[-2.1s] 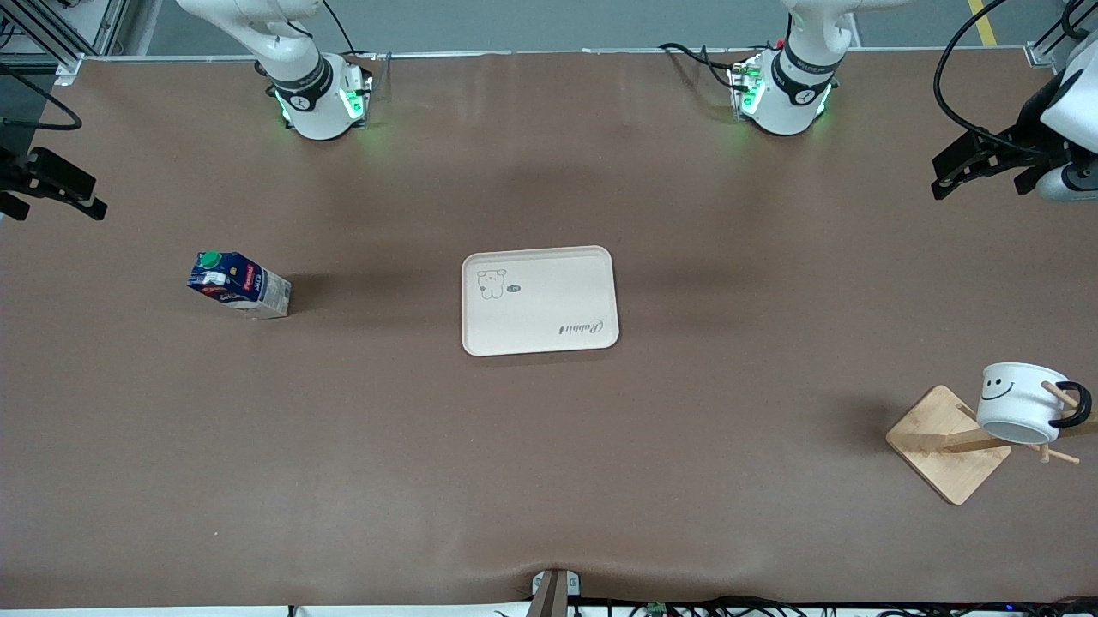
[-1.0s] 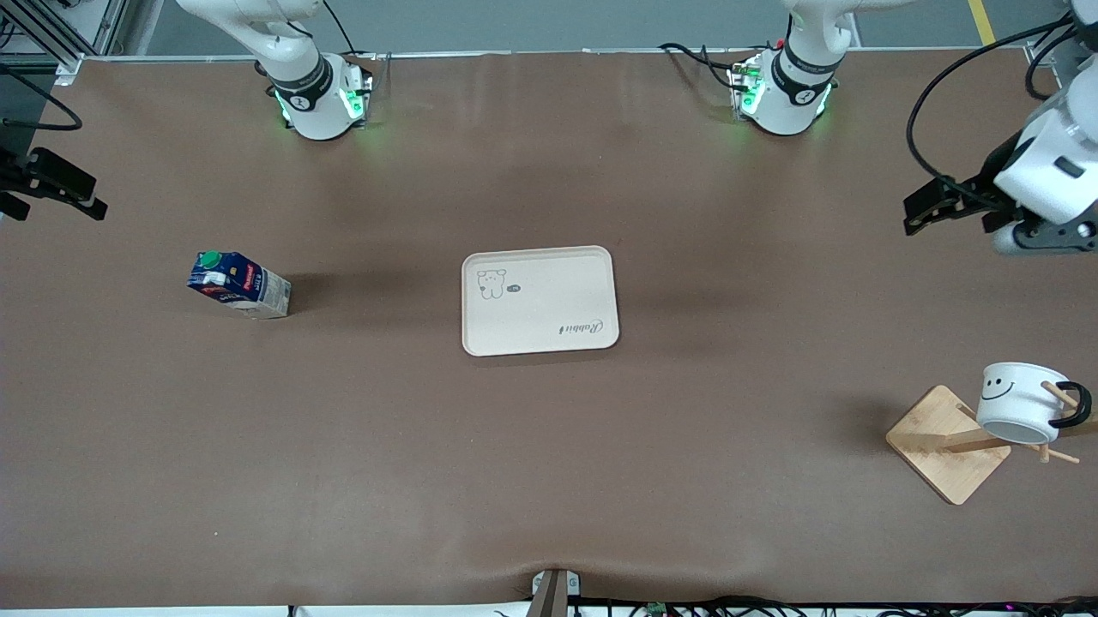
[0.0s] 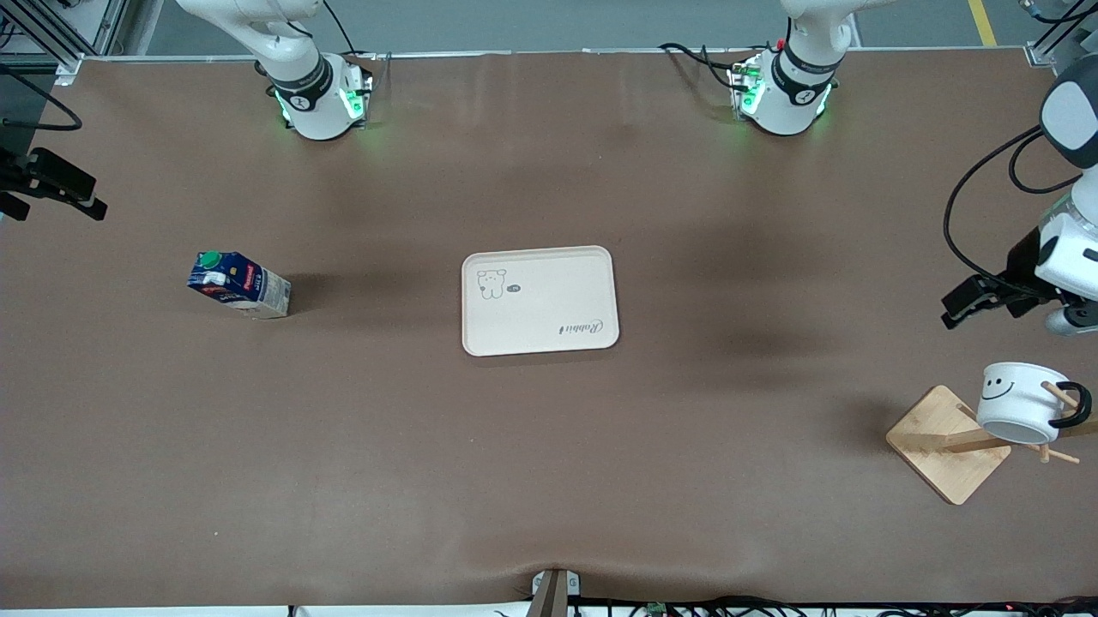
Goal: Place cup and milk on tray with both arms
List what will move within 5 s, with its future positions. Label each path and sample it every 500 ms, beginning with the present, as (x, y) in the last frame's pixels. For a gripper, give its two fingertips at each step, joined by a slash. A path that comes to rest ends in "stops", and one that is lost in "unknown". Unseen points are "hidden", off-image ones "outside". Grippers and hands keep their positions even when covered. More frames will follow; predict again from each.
robot's left gripper: (949, 323)/(1009, 313) (979, 348)/(1034, 334) (989, 371)/(1043, 357) (988, 388)/(1034, 378) (988, 397)/(998, 396) (974, 398)/(979, 398) (924, 360)/(929, 361) (819, 320)/(824, 320) (674, 297)/(678, 296) (567, 274)/(571, 273) (563, 269)/(567, 268)
robot's right gripper: (29, 214)/(101, 214) (29, 214)/(101, 214) (29, 214)/(101, 214) (30, 214)/(101, 214) (36, 219)/(107, 218) (36, 219)/(107, 218) (37, 220)/(108, 220) (41, 232)/(111, 231) (76, 256)/(141, 256) (105, 268)/(165, 268) (134, 288)/(191, 289)

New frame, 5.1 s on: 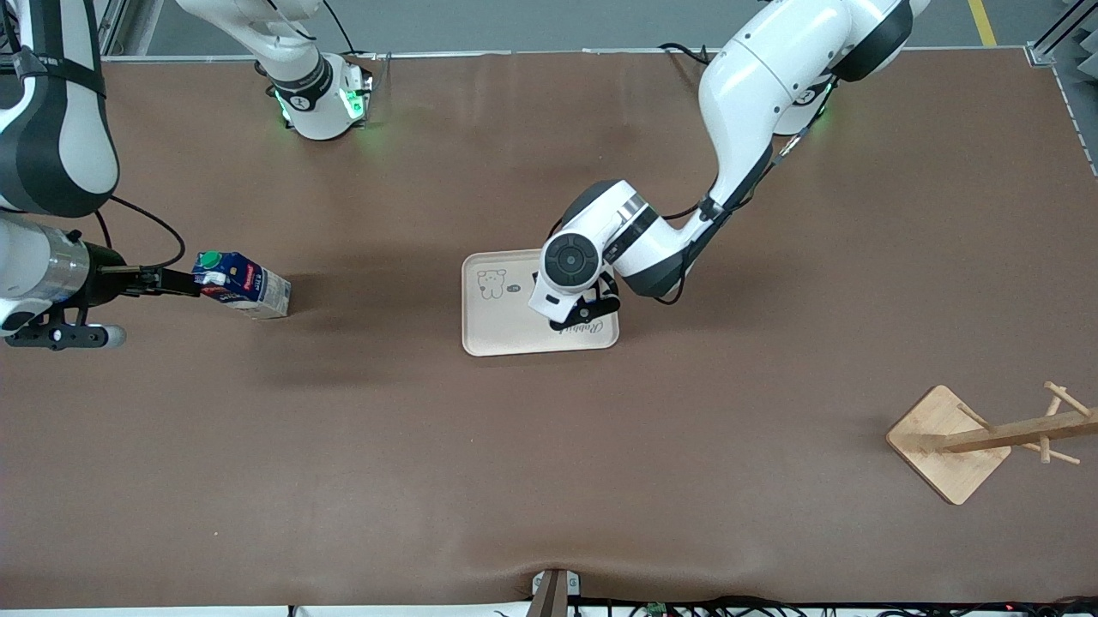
blue milk carton: (240, 284) (240, 284) (240, 284) (240, 284) (240, 284) (241, 284) (258, 288) (299, 295) (424, 293) (484, 285) (493, 282)
robot's left gripper: (564, 269)/(567, 268) (561, 267)/(565, 265) (574, 304)/(602, 293) (717, 351)/(770, 334) (865, 336)/(929, 315) (944, 255)/(1019, 231) (985, 202)/(1065, 186) (960, 176)/(1037, 166) (950, 177)/(1026, 168) (937, 182)/(1012, 175) (931, 181)/(1006, 175)
robot's right gripper: (139, 290)/(195, 291) (156, 305)/(209, 306) (164, 301)/(219, 300) (174, 277)/(227, 276) (183, 264)/(234, 263) (199, 269)/(244, 267) (195, 261)/(233, 259) (264, 269)/(301, 267) (400, 272)/(436, 271) (470, 264)/(503, 265) (475, 264)/(508, 265)

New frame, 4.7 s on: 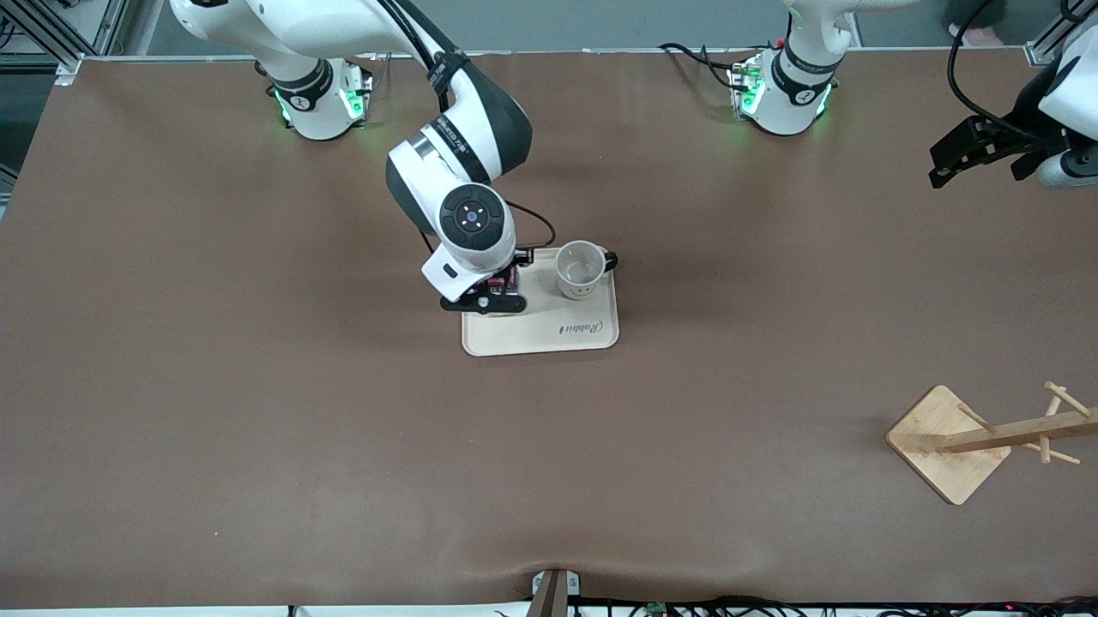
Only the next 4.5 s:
robot's right gripper: (475, 262)/(507, 263) (473, 266)/(510, 267) (467, 273)/(520, 274) (369, 279)/(429, 288) (250, 265)/(312, 272) (130, 247)/(194, 244) (98, 221)/(167, 212) (73, 229)/(144, 215) stops

